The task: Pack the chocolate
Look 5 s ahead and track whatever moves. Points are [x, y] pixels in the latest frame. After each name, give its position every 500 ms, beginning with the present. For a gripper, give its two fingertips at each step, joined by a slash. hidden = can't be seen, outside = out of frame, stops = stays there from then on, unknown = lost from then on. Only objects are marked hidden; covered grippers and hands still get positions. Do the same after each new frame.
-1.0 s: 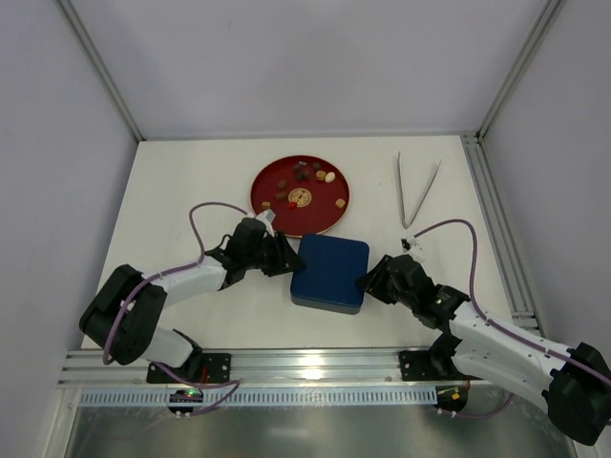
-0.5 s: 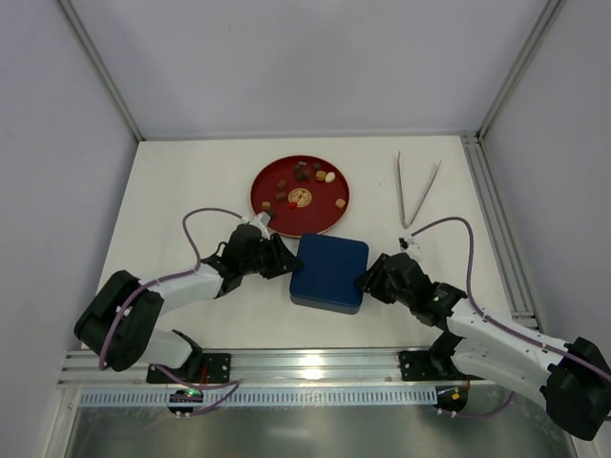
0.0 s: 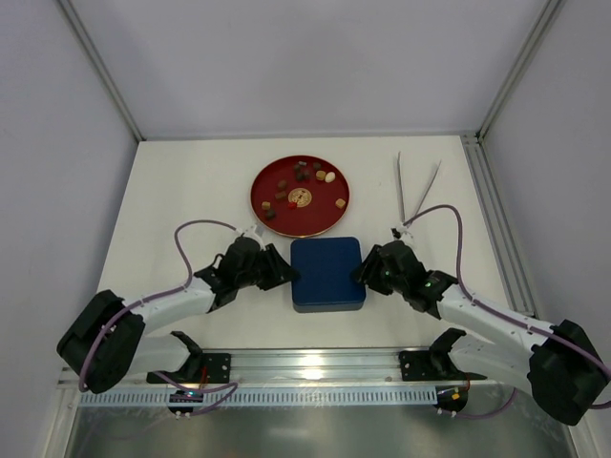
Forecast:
robot's left gripper: [291, 281]/[298, 277] [284, 290]/[292, 287] [259, 286]/[272, 282] [275, 271]/[290, 265] [283, 264]/[295, 259] [287, 259]/[293, 256] [290, 254]/[294, 252] [288, 255]/[293, 253] [268, 266]/[280, 262] [262, 263]/[277, 259] [251, 257]/[271, 255]
robot's right gripper: [353, 276]/[365, 281] [352, 271]/[364, 276] [359, 275]/[372, 280] [357, 275]/[371, 279] [357, 274]/[370, 279] [356, 274]/[370, 278] [355, 273]/[369, 278] [353, 272]/[367, 277] [355, 274]/[370, 278] [360, 273]/[380, 278] [369, 242]/[396, 246]

